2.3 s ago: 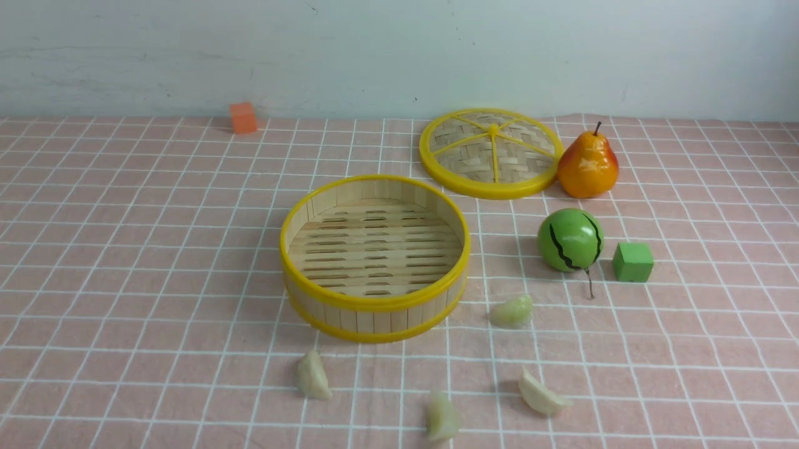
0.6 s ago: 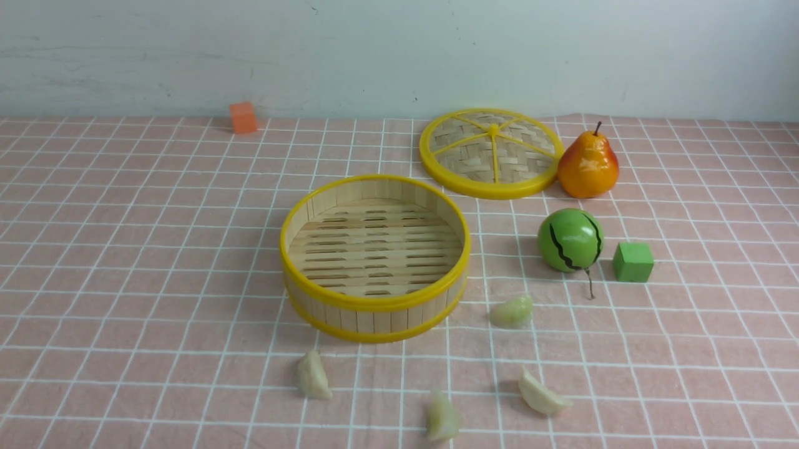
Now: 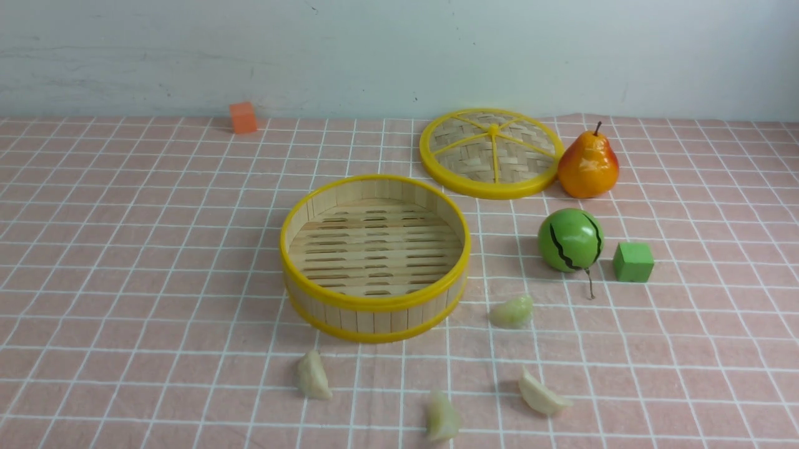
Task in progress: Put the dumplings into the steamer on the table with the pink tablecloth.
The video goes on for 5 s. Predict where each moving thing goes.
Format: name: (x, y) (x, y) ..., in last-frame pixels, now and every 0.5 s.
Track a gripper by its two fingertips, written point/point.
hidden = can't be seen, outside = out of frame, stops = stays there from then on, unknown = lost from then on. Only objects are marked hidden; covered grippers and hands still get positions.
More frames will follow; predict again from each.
robot's left gripper: outside outside outside outside outside outside/(45, 431) (56, 355)/(58, 354) (123, 357)/(123, 357) (253, 372)/(301, 376) (289, 386)/(323, 388) (274, 318)/(290, 321)
robot's right gripper: outside outside outside outside outside outside outside (721, 411)/(722, 411) outside outside outside

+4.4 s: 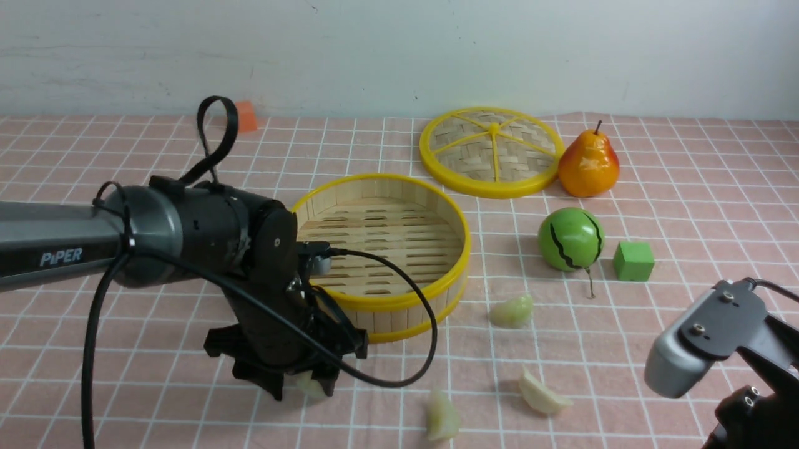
pale white dumpling: (310, 379) hidden hidden hidden (372, 237) (372, 237) hidden (372, 237) stops
pale green dumpling: (441, 417) (441, 417) (441, 417) (441, 417) (441, 417) (441, 417) (439, 418) (432, 425) (383, 321) (330, 222) (311, 244)
robot's left gripper: (284, 386)/(332, 388) (271, 356)/(287, 359) (329, 218)/(344, 221) (362, 249)/(375, 251) (339, 219)/(376, 225) (392, 247)/(440, 261) (428, 393)/(473, 414) (422, 417)/(457, 431) (425, 345)/(455, 359) (315, 214)/(343, 217) (305, 244)/(335, 247)

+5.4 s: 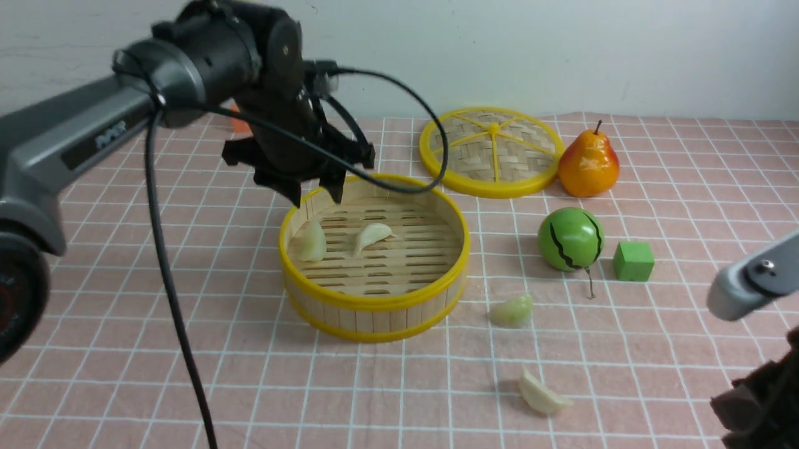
pale white dumpling: (542, 395) hidden hidden hidden (423, 277) (357, 268) stops
pale green dumpling: (512, 312) (512, 312) (512, 312) (512, 312) (512, 312) (512, 312) (512, 312) (512, 312) (512, 312) (515, 315) (527, 319)
robot's left gripper: (303, 192)/(341, 194) (292, 7)/(292, 7) (209, 176)/(209, 176) outside outside outside outside outside outside outside outside
robot's right gripper: (722, 414)/(744, 399) (541, 372)/(581, 341) (520, 412)/(553, 383) (521, 395)/(538, 379) (369, 235)/(387, 221) (345, 283)/(366, 269) (376, 167)/(428, 133) (487, 279)/(526, 250) (518, 303)/(564, 299) (498, 297)/(542, 303) (518, 327)/(540, 326)

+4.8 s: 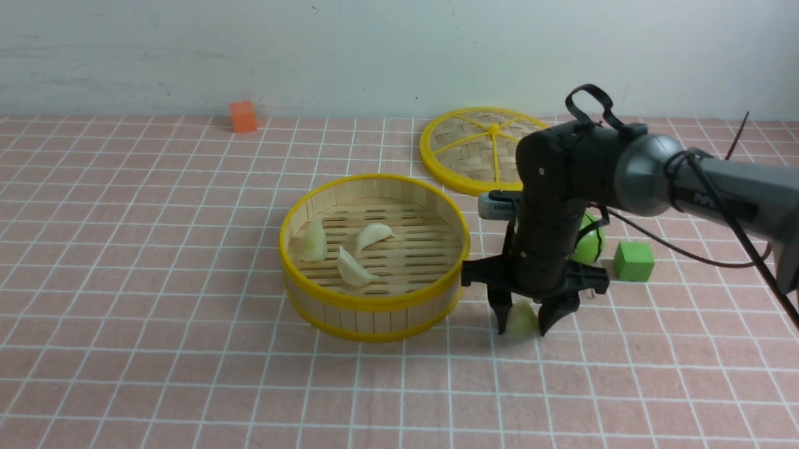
pale green dumpling: (519, 319) (539, 318) (412, 223) (411, 264) (404, 261) stops
robot's right gripper: (500, 323)/(538, 325) (526, 324)/(548, 321) (400, 216)/(422, 209) (394, 264)/(426, 251) (428, 90)/(464, 75) (465, 135)/(473, 129) (697, 255)/(703, 246) (734, 323)/(741, 310) (742, 408)/(742, 408) outside outside

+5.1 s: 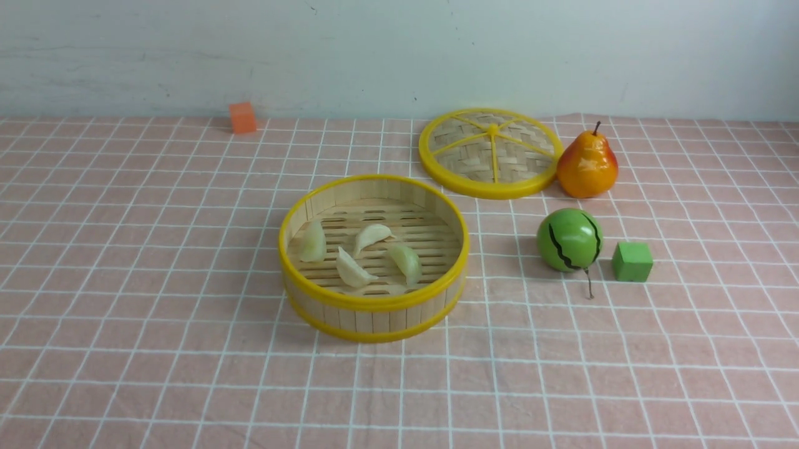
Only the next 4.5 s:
robot's left gripper: outside outside outside outside (37, 438)/(39, 439) outside outside stops

